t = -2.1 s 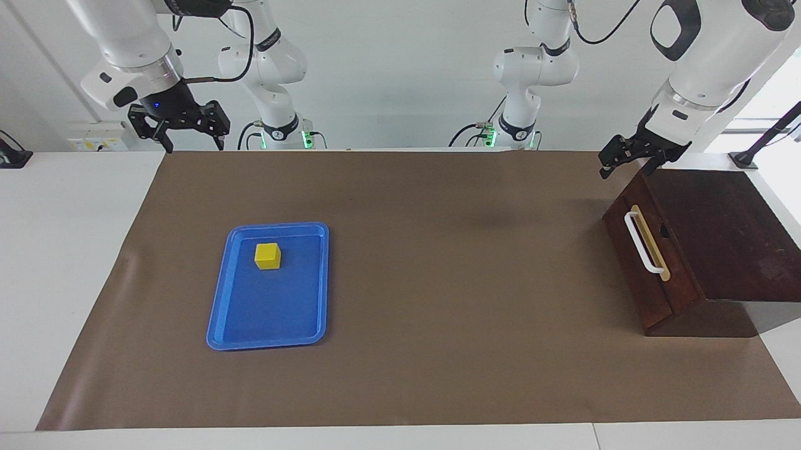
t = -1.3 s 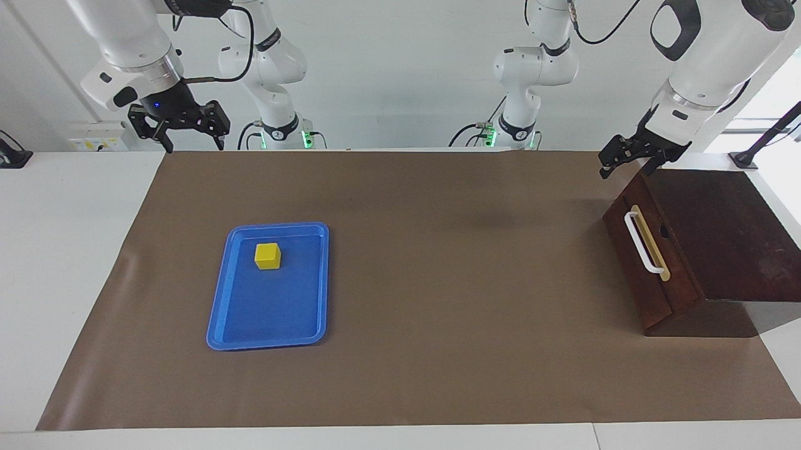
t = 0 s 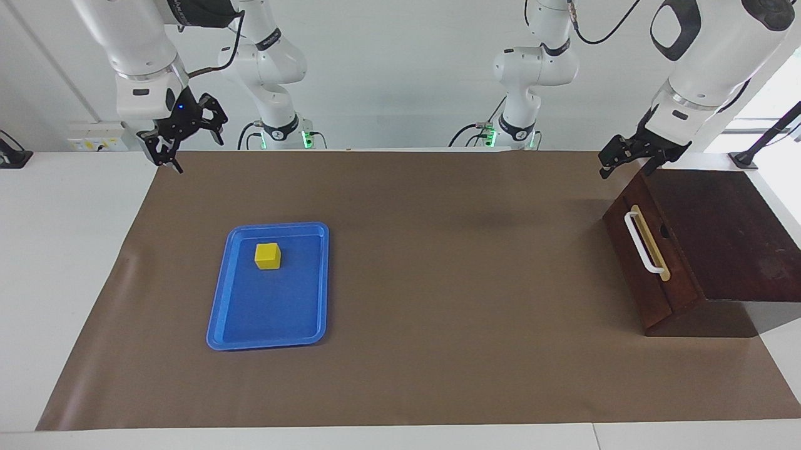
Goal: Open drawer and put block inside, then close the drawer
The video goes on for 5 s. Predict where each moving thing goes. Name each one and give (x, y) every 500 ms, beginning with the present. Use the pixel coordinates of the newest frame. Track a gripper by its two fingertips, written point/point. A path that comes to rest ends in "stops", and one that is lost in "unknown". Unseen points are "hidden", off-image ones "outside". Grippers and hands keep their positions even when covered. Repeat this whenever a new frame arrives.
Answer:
robot's right gripper: (180, 170)/(218, 144) (205, 184)/(228, 154) (219, 203)/(233, 173) (229, 225)/(236, 194) (235, 244)/(241, 214) (244, 255)/(250, 226) (253, 262)/(258, 234) (254, 266)/(258, 238) (259, 266)/(261, 239) (260, 267)/(262, 241) (263, 263)/(264, 247)

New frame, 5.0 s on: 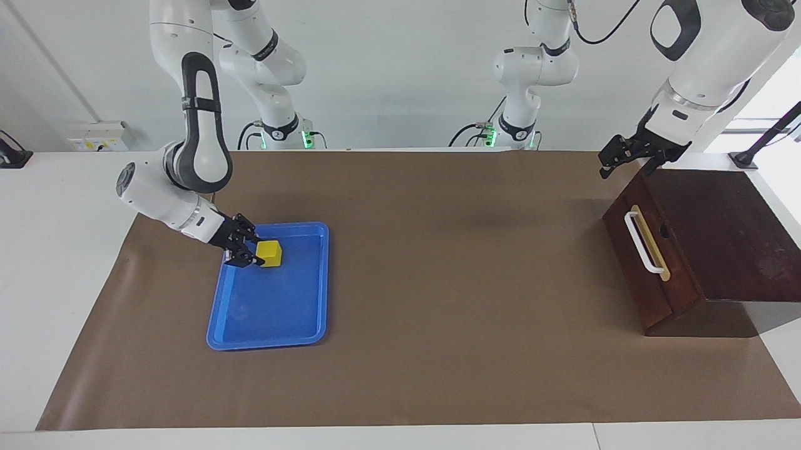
yellow block: (269, 254) (276, 255) (303, 248) (353, 234) (401, 222) (423, 215) (427, 212) (429, 211) (436, 209) (435, 209) (426, 213)
robot's left gripper: (606, 175)/(645, 172) (606, 175)/(645, 172) (608, 177)/(642, 166) (572, 202)/(578, 171) (485, 235)/(480, 200) (449, 231)/(445, 198) (451, 237)/(445, 204) (452, 235)/(448, 202) (515, 247)/(524, 213) (578, 245)/(614, 227) (611, 251)/(653, 245)
robot's right gripper: (263, 263)/(264, 247) (267, 266)/(269, 249) (293, 259)/(296, 240) (350, 244)/(352, 223) (393, 232)/(395, 213) (416, 226)/(417, 207) (420, 222)/(421, 203) (422, 223)/(422, 204) (429, 219)/(430, 200) (429, 219)/(430, 200) (423, 222)/(424, 203)

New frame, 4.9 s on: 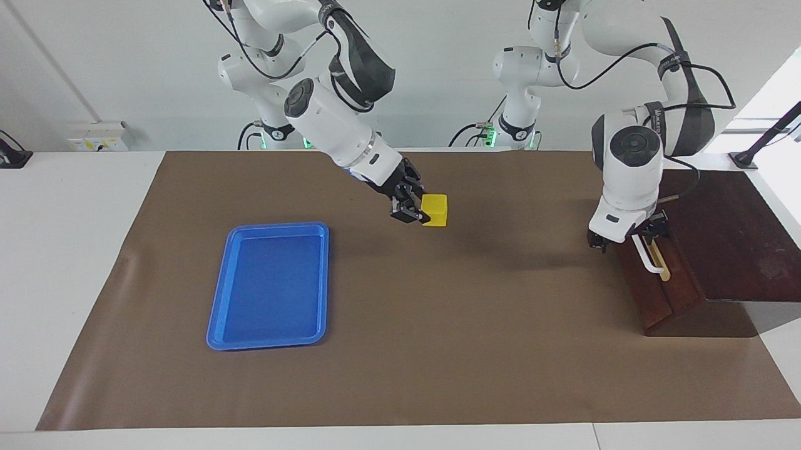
yellow block: (434, 210) (389, 227) (351, 239) (330, 243) (325, 243) (318, 244) (315, 245) (314, 245) (327, 241) (376, 225) (411, 213)
wooden drawer with white handle: (692, 244) (692, 244) (681, 245) (643, 244) (620, 243) (626, 243) stops
robot's left gripper: (607, 250)/(649, 242) (608, 255)/(649, 252) (592, 263)/(631, 256) (543, 264)/(579, 256) (518, 259)/(554, 252) (530, 261)/(566, 252) (539, 255)/(576, 246) (521, 251)/(553, 233) (480, 255)/(488, 223) (449, 246)/(452, 213) (433, 238)/(433, 206)
robot's right gripper: (426, 221)/(427, 202) (381, 238)/(385, 218) (342, 249)/(347, 228) (320, 252)/(325, 232) (319, 252)/(324, 231) (307, 255)/(313, 234) (306, 255)/(312, 235) (306, 255)/(312, 235) (307, 255)/(314, 234) (364, 237)/(365, 217) (406, 222)/(404, 204)

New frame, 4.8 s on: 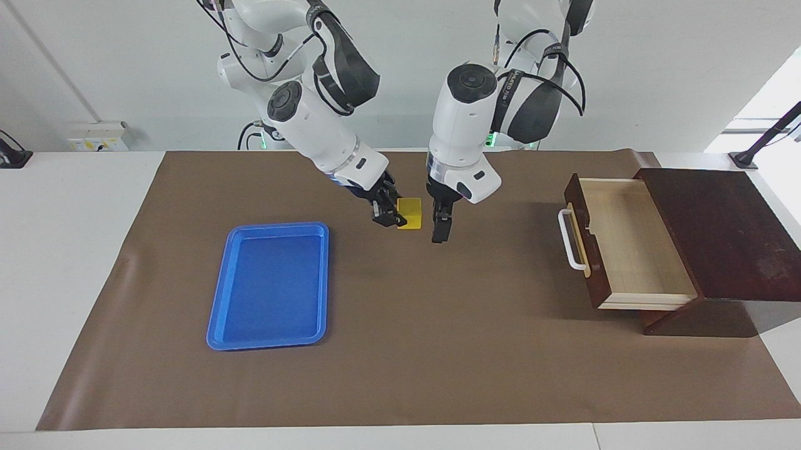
yellow block: (409, 214) (415, 213) (418, 210) (420, 210) (424, 212) (430, 218) (452, 223) (571, 207) (638, 217) (623, 226) (613, 233)
robot's left gripper: (439, 241)/(439, 209) (424, 234)/(424, 202) (420, 229)/(420, 208) (422, 229)/(421, 209) (426, 229)/(424, 209) (434, 231)/(432, 211) (454, 236)/(451, 216) (580, 220)/(571, 200) (659, 229)/(651, 210) (626, 239)/(622, 221) (622, 244)/(617, 223)
robot's right gripper: (402, 224)/(401, 205) (410, 222)/(408, 204) (413, 220)/(411, 202) (414, 221)/(413, 196) (418, 220)/(416, 189) (411, 222)/(410, 190) (398, 215)/(398, 183) (355, 213)/(363, 178) (305, 196)/(327, 162) (242, 185)/(279, 155) (199, 163)/(242, 143)

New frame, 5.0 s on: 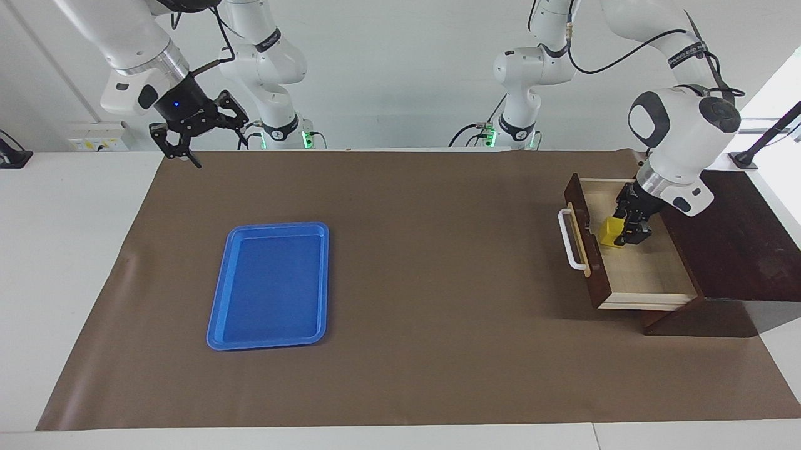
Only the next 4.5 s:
wooden drawer with white handle: (630, 243) (630, 243) (630, 243) (674, 243) (690, 244) stops
robot's left gripper: (621, 243)/(616, 223) (616, 237)/(611, 206) (582, 255)/(580, 223) (638, 252)/(632, 221) (658, 249)/(654, 219) (655, 201)/(675, 178) (612, 174)/(649, 165) (612, 170)/(652, 165) (613, 167)/(656, 164) (606, 169)/(650, 168)
robot's right gripper: (201, 164)/(244, 144) (178, 145)/(224, 140) (164, 128)/(211, 131) (163, 135)/(210, 138) (165, 142)/(212, 145) stops

